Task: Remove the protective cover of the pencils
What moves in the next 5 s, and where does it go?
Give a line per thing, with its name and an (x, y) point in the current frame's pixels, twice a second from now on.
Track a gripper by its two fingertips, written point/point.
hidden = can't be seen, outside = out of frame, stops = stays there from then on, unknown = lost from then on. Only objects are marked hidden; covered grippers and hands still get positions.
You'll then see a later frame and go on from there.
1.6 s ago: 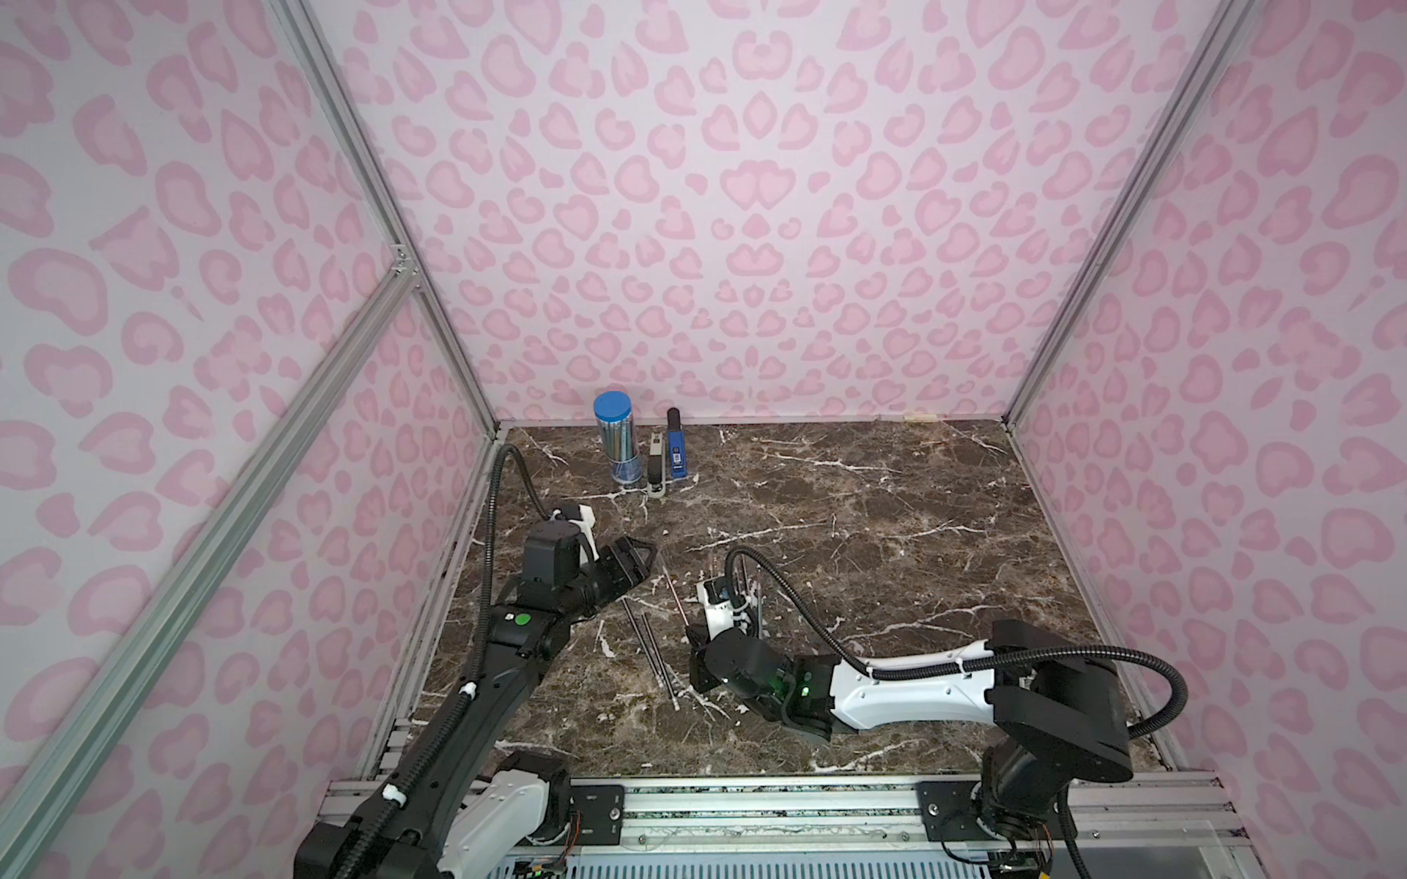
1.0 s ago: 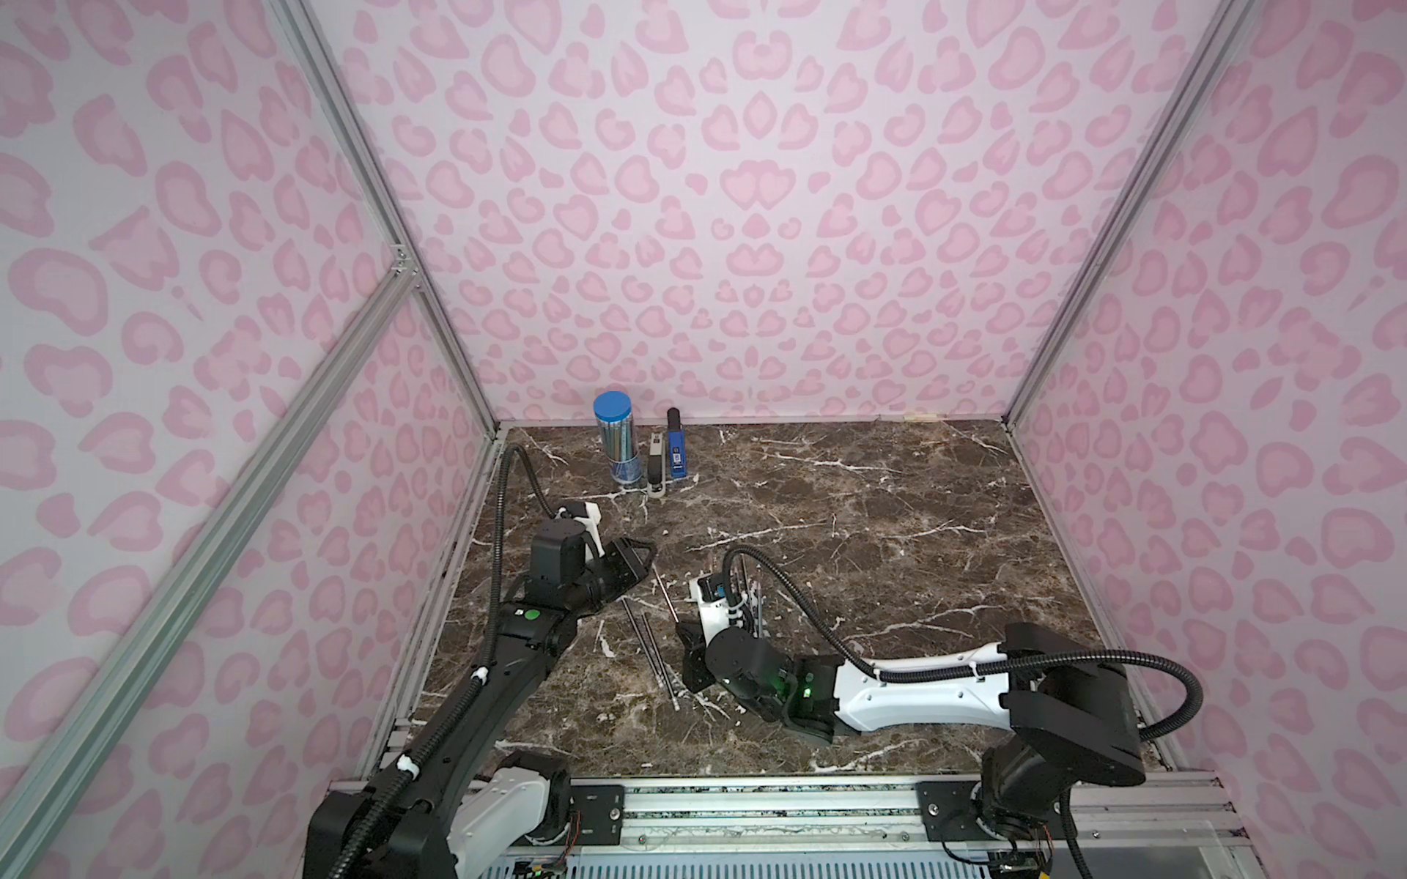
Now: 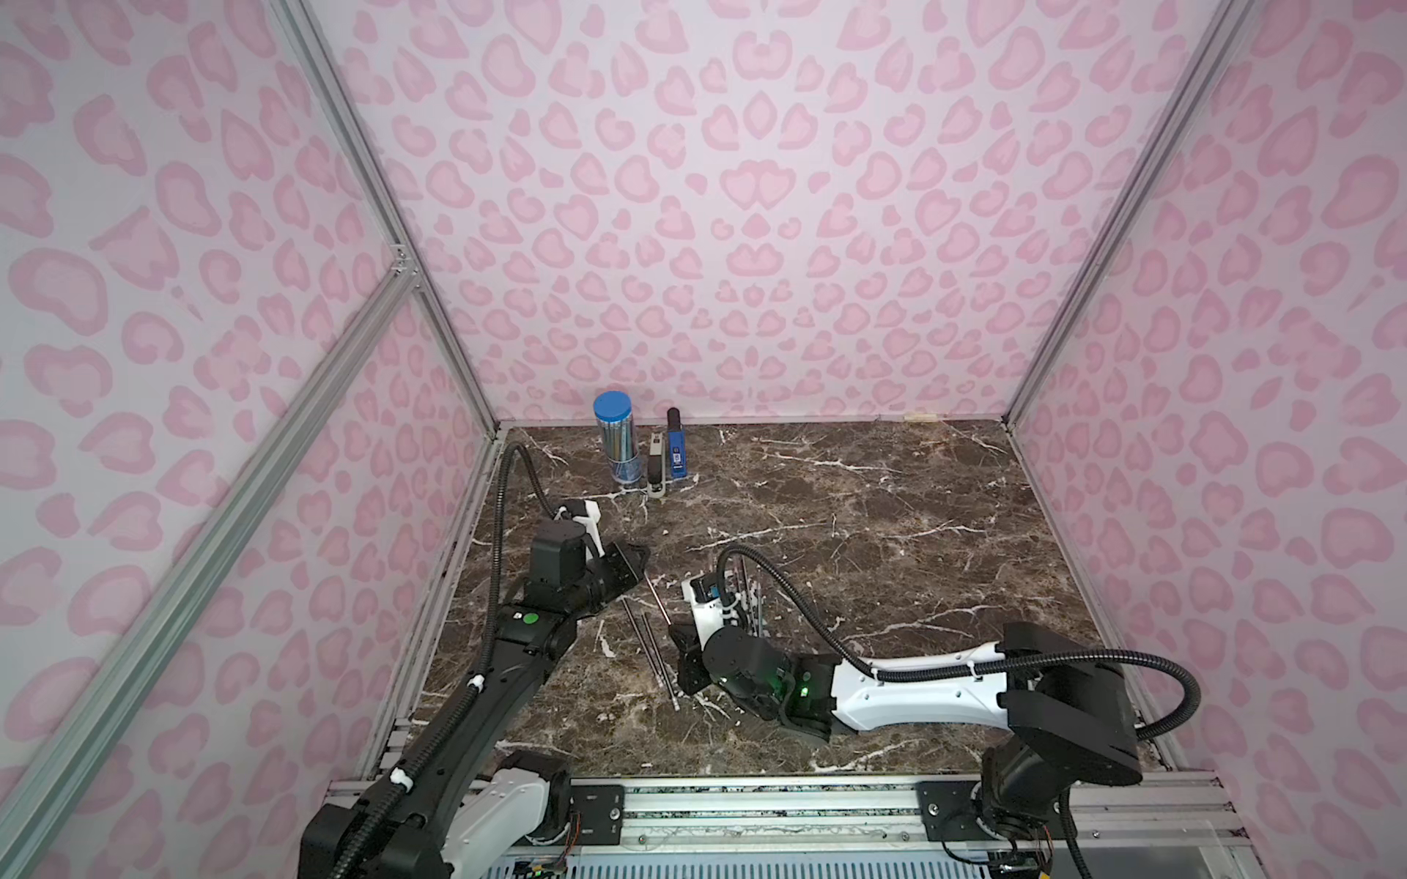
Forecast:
red pencil: (666, 617) (665, 623) (665, 628) (670, 640) (671, 652) stops
robot's right gripper: (670, 629)/(672, 629) (669, 631)/(671, 631) (675, 646)/(676, 646) (676, 651)/(679, 650) (677, 661)/(678, 661) (678, 665)/(683, 663) (671, 655)/(683, 651) (710, 642)/(726, 638) (713, 641)/(729, 637) (708, 637)/(724, 634) (697, 623)/(714, 620)

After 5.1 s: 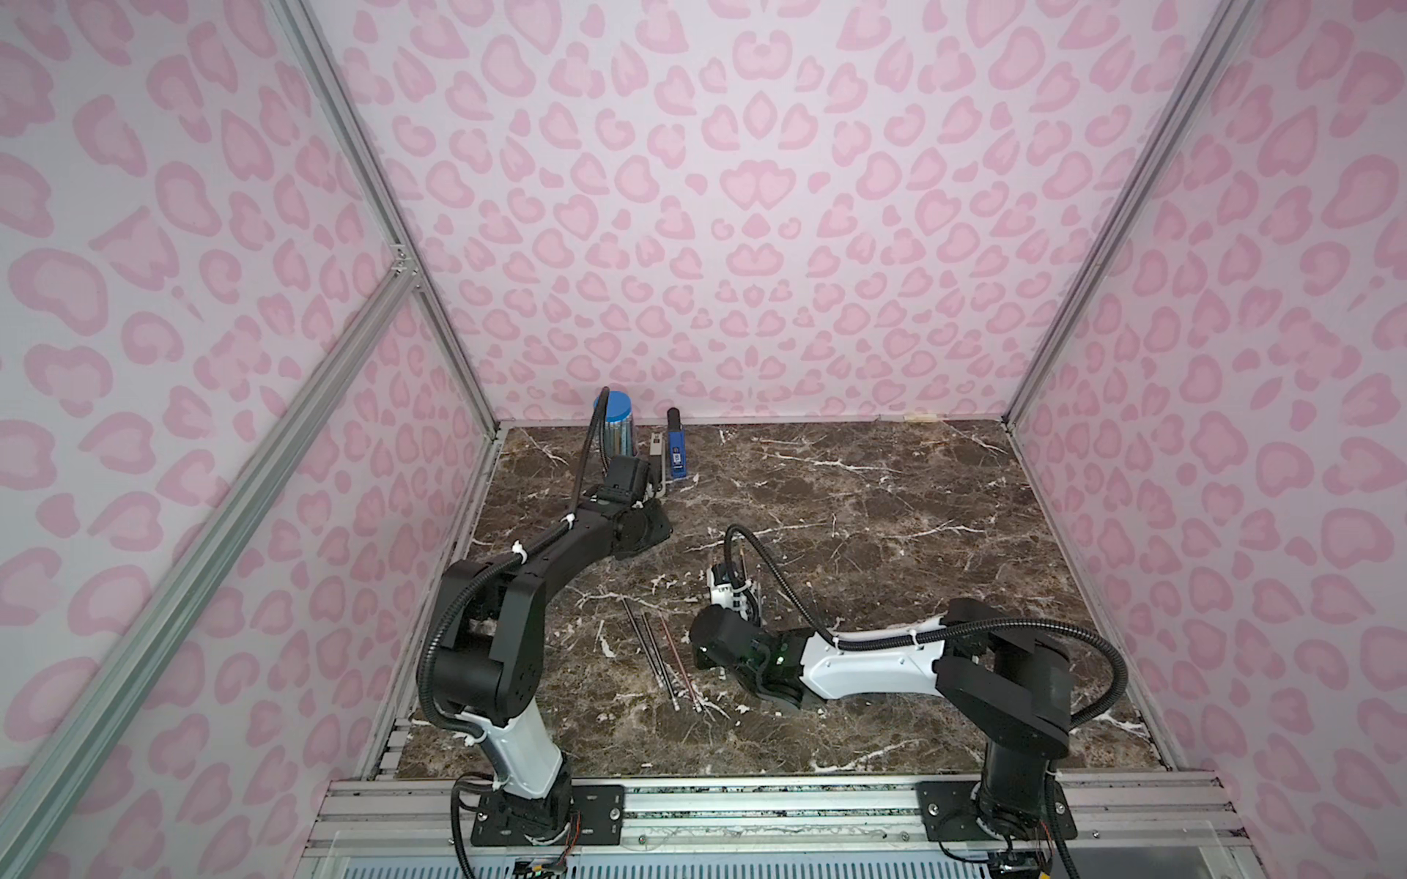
dark pencil: (717, 615) (717, 615) (717, 615) (717, 615) (717, 615) (713, 615) (712, 610) (709, 600) (708, 591) stops
robot's left gripper: (649, 537)/(663, 529) (632, 532)/(661, 515) (614, 537)/(645, 516) (617, 541)/(649, 524) (619, 540)/(651, 525) (647, 542)/(683, 526) (683, 553)/(714, 542) (695, 550)/(714, 543) (702, 544)/(710, 542) stops

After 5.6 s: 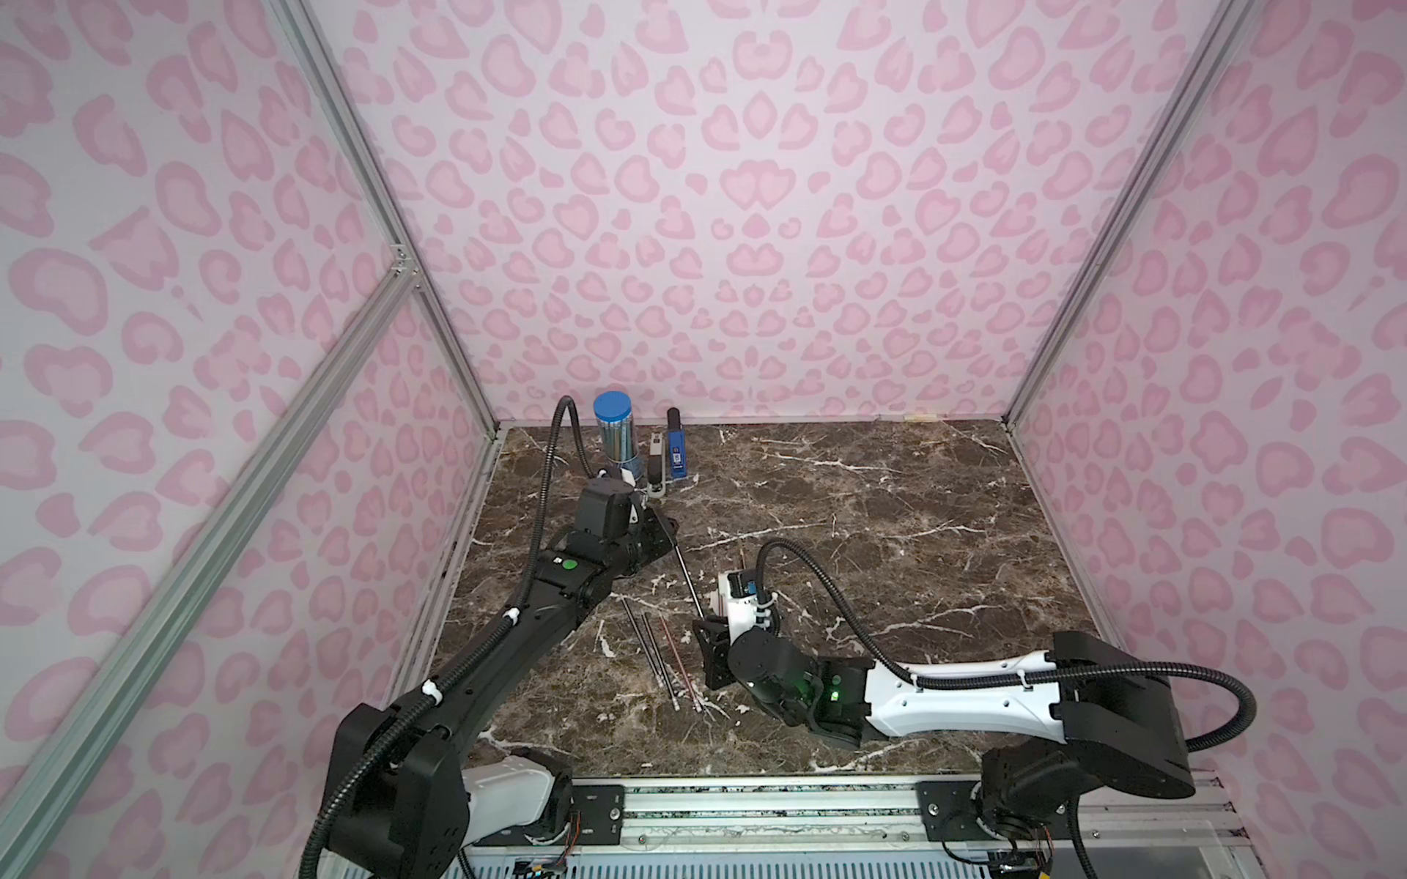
dark pencil: (688, 580) (684, 578) (684, 580) (686, 596) (686, 628) (688, 653) stops
robot's right gripper: (694, 623)/(706, 620) (688, 616)/(714, 609) (685, 617)/(694, 614) (691, 636)/(693, 635) (696, 657)/(699, 656) (688, 673)/(690, 672) (694, 680)/(696, 679) (687, 670)/(690, 669) (681, 670)/(692, 667) (689, 670)/(700, 667) (700, 646)/(715, 643)

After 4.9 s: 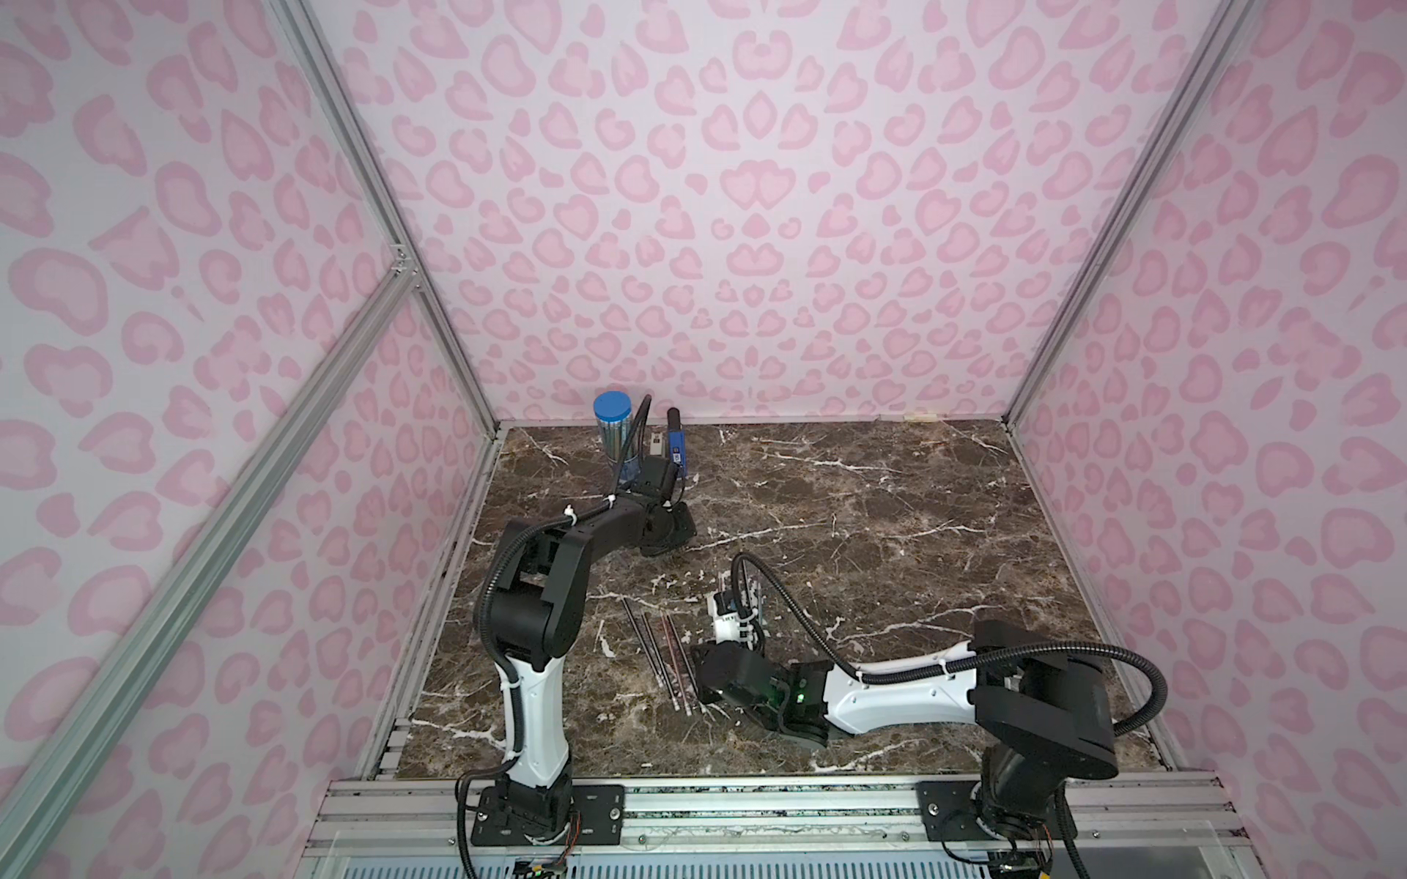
robot's left gripper: (681, 538)/(685, 537) (680, 540)/(685, 538) (679, 542)/(685, 539) (678, 527)/(686, 523) (668, 518)/(679, 513) (657, 518)/(670, 513) (652, 519)/(666, 512) (653, 521)/(670, 513) (683, 538)/(700, 532) (693, 554)/(710, 548) (697, 554)/(708, 550)
robot's right gripper: (692, 649)/(707, 645) (725, 633)/(742, 631) (719, 625)/(737, 624) (712, 626)/(726, 625) (709, 626)/(721, 624) (713, 627)/(719, 626) (718, 627)/(720, 627) (724, 625)/(726, 625) (739, 625)/(740, 625) (727, 623)/(729, 622) (715, 620)/(717, 620)

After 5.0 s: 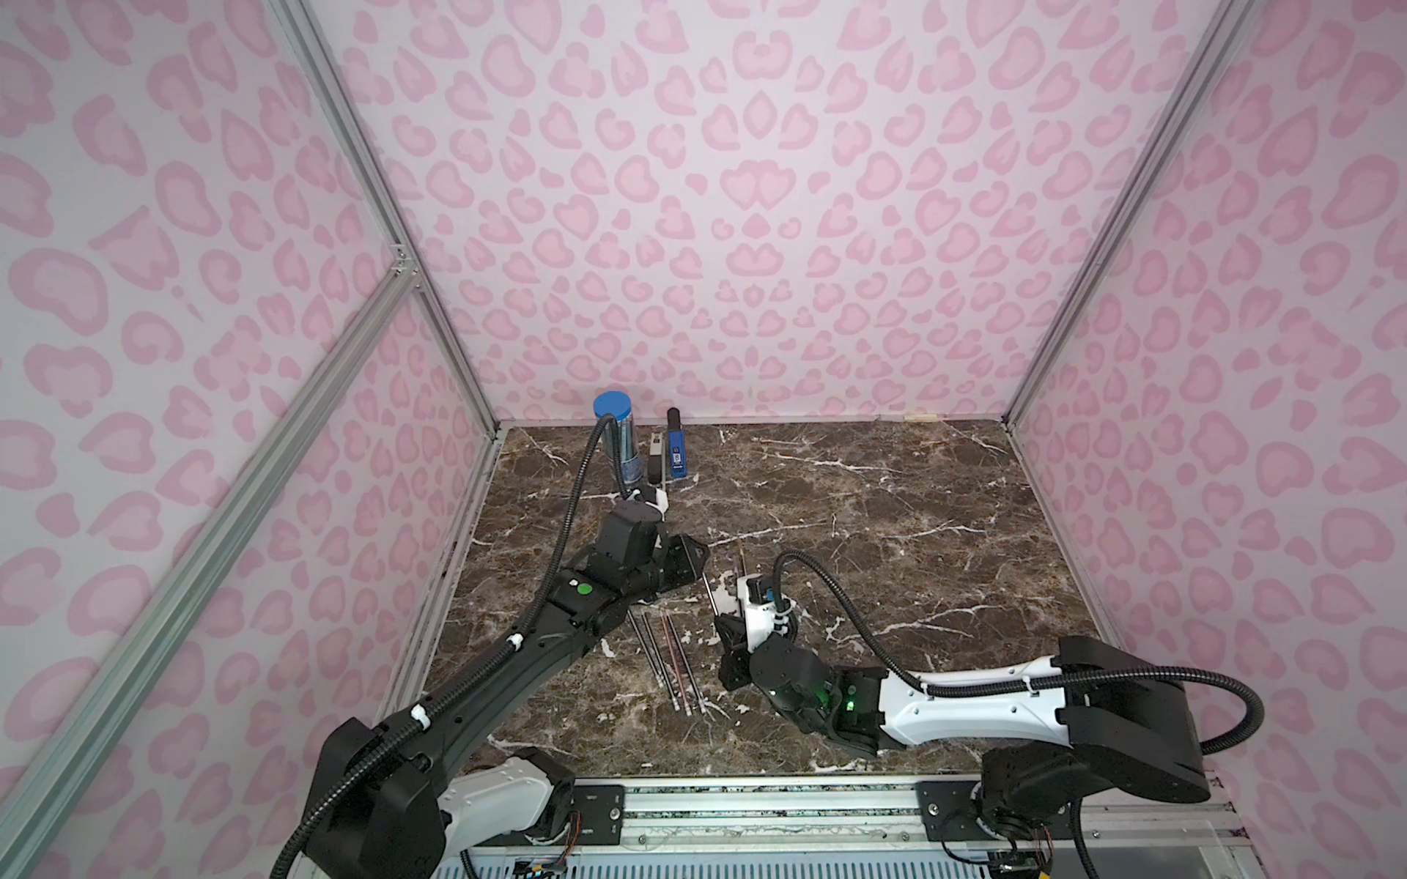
reddish-brown pencil: (714, 609) (711, 604) (713, 607) (720, 619) (718, 638) (712, 649) stops
robot's left gripper: (697, 554)/(709, 550) (699, 549)/(703, 548) (696, 540)/(701, 538) (687, 529)/(693, 526) (681, 522)/(687, 520) (679, 521)/(685, 518) (681, 519)/(686, 516) (693, 518)/(698, 516) (704, 522)/(708, 521) (704, 534)/(708, 532) (701, 539)/(707, 537)
robot's right gripper: (716, 620)/(718, 620) (713, 621)/(714, 621) (714, 627)/(716, 626) (730, 638)/(732, 638) (716, 654)/(718, 654) (711, 658)/(713, 658) (712, 659)/(717, 658) (712, 650)/(729, 647) (747, 643)/(766, 642) stops

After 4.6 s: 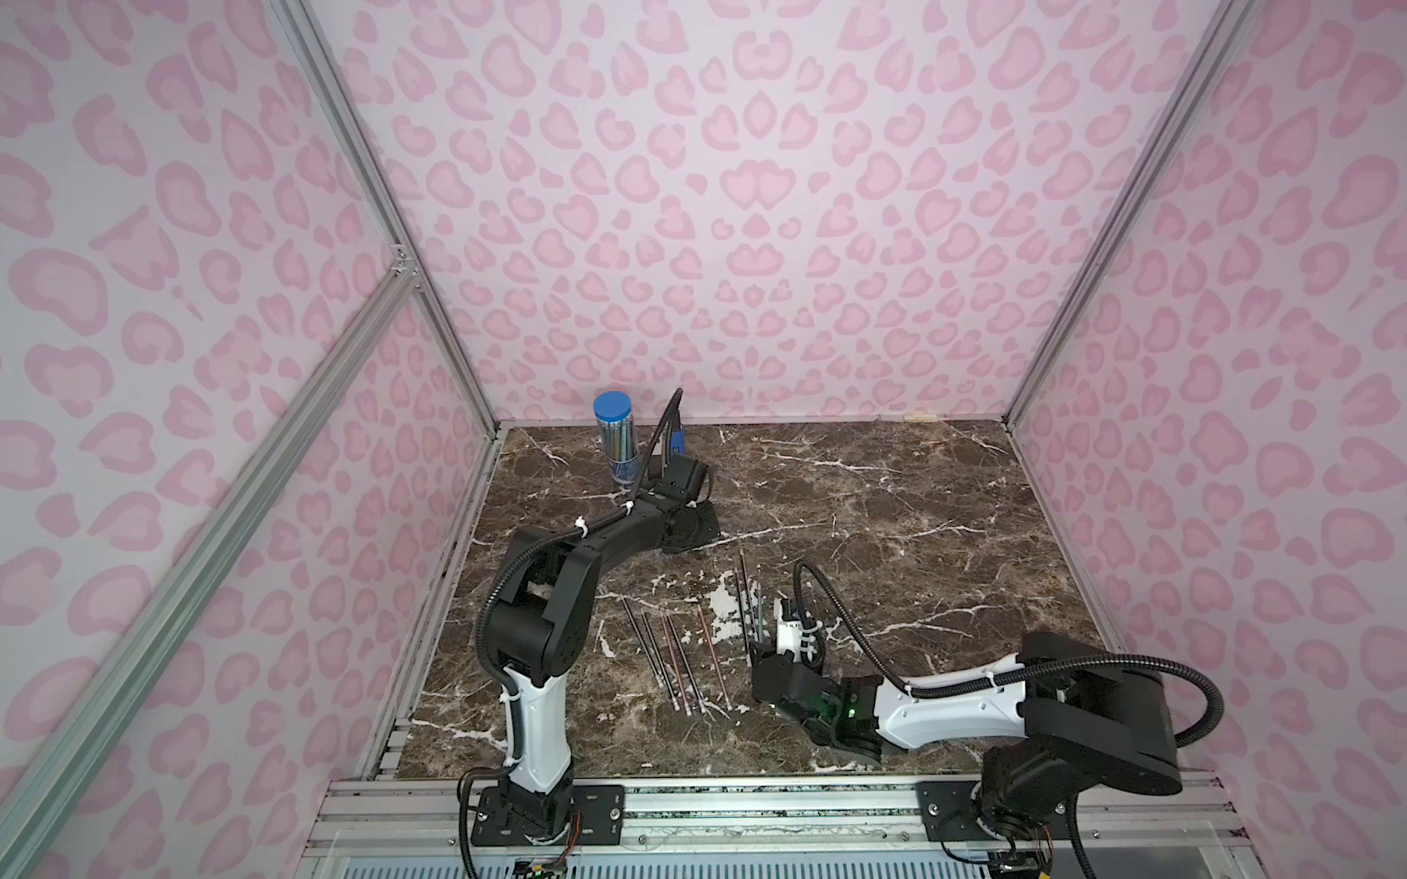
robot's right gripper: (750, 646)/(770, 644) (746, 646)/(766, 644) (747, 644)/(767, 643) (741, 640)/(761, 638) (739, 645)/(757, 644) (734, 640)/(750, 640) (737, 646)/(751, 646) (745, 646)/(752, 646) (753, 645)/(760, 645) (729, 636)/(747, 635) (730, 611)/(747, 609)

